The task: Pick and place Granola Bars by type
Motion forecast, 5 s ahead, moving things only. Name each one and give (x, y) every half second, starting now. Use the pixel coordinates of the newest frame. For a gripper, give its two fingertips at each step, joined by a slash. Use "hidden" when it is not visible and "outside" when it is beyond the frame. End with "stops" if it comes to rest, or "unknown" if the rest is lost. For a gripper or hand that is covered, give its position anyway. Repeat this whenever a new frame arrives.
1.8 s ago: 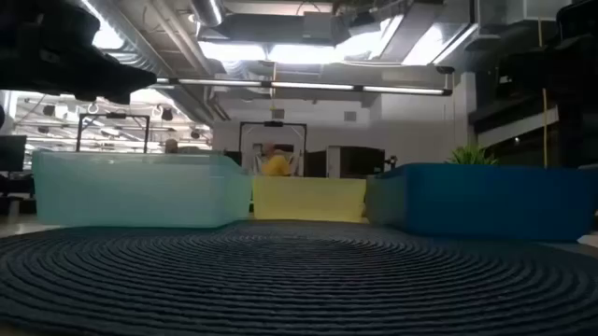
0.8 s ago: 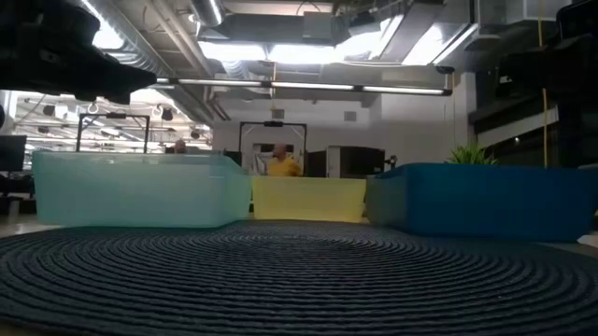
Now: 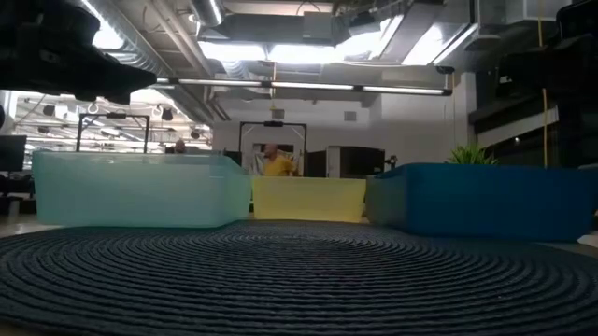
robot's left gripper: (156, 82)/(156, 82) (156, 82)/(156, 82) (156, 82)/(156, 82) (156, 82)/(156, 82) (160, 78)/(160, 77) (162, 37)/(162, 37) (163, 48)/(163, 48) (160, 39)/(160, 39) (178, 0)/outside (203, 7)/(211, 1) (201, 88)/(217, 87)
robot's right gripper: (505, 66)/(502, 67) (505, 66)/(502, 67) (505, 66)/(502, 67) (505, 66)/(502, 67) (489, 74)/(486, 75) (490, 47)/(488, 48) (484, 36)/(481, 39) (477, 46)/(476, 49) (458, 52)/(457, 55) (438, 51)/(438, 53) (438, 49)/(438, 51)

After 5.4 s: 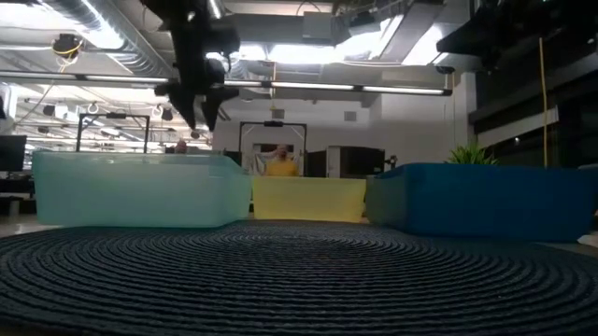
green-wrapped granola bar: hidden hidden hidden hidden hidden hidden hidden (218, 108) (221, 62) (204, 49) (175, 66)
robot's left gripper: (195, 130)/(212, 132) (194, 169)/(211, 172) (195, 187)/(213, 190) (188, 196)/(207, 199) (195, 205)/(213, 205) (199, 205)/(206, 205) (204, 178)/(205, 178) (223, 113)/(223, 112) (238, 78)/(238, 78) (202, 20)/(203, 20) (177, 33)/(177, 32)

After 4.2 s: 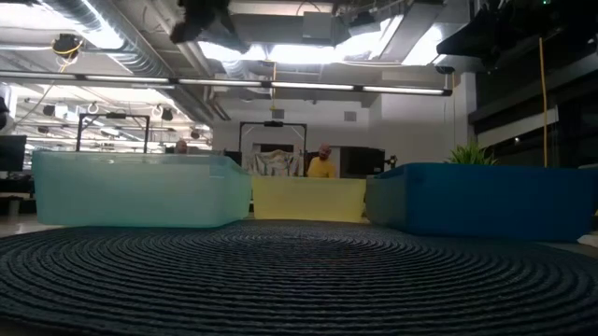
green-wrapped granola bar: (222, 39) (193, 56) (163, 72) (159, 109) (173, 164) (172, 191) (171, 199) (170, 201) stops
robot's left gripper: (234, 44)/(235, 44) (194, 5)/(195, 4) (164, 68)/(164, 67) (167, 112)/(168, 111) (192, 172)/(193, 172) (184, 196)/(184, 196) (181, 196)/(184, 196) (174, 159)/(181, 159) (167, 80)/(176, 70) (93, 33)/(101, 15) outside

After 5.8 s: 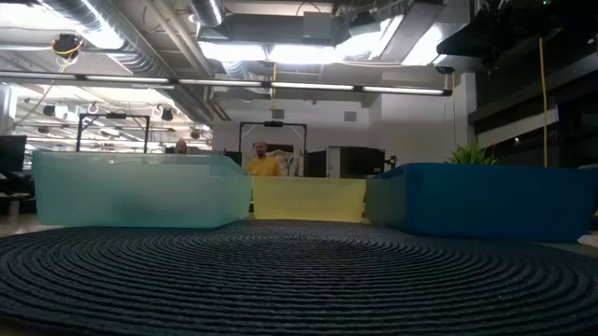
blue-wrapped granola bar: hidden hidden hidden hidden hidden (38, 11) (112, 21) (189, 35) (256, 51) (286, 71) (299, 93)
robot's left gripper: outside outside outside outside outside outside (111, 19)/(113, 18) (188, 40)/(189, 39) (264, 53)/(265, 52) (293, 66)/(294, 65) (299, 101)/(300, 101)

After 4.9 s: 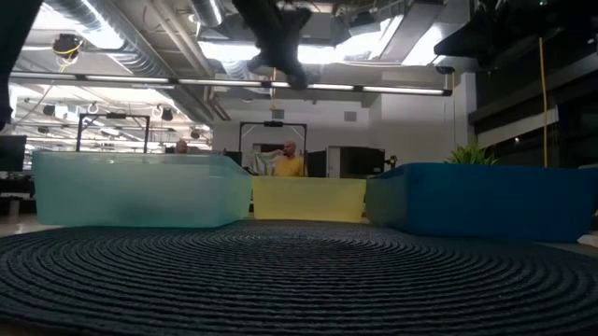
blue-wrapped granola bar: (298, 78) (301, 151) (301, 171) (298, 191) (297, 201) stops
robot's left gripper: (301, 83)/(302, 83) (297, 151)/(298, 151) (296, 167)/(297, 167) (296, 190)/(297, 190) (292, 200)/(296, 199) (292, 152)/(297, 150) (294, 95)/(298, 91) (276, 62)/(281, 56) (214, 30)/(217, 20) outside outside

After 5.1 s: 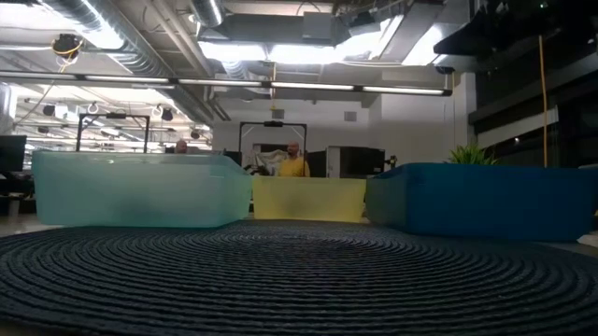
green-wrapped granola bar: hidden hidden hidden hidden hidden hidden hidden (140, 8) (158, 18) (189, 34) (197, 49)
robot's left gripper: outside outside outside outside outside outside (6, 38)/(12, 37) outside (145, 9)/(148, 6) (175, 33)/(178, 31) (185, 53)/(187, 52)

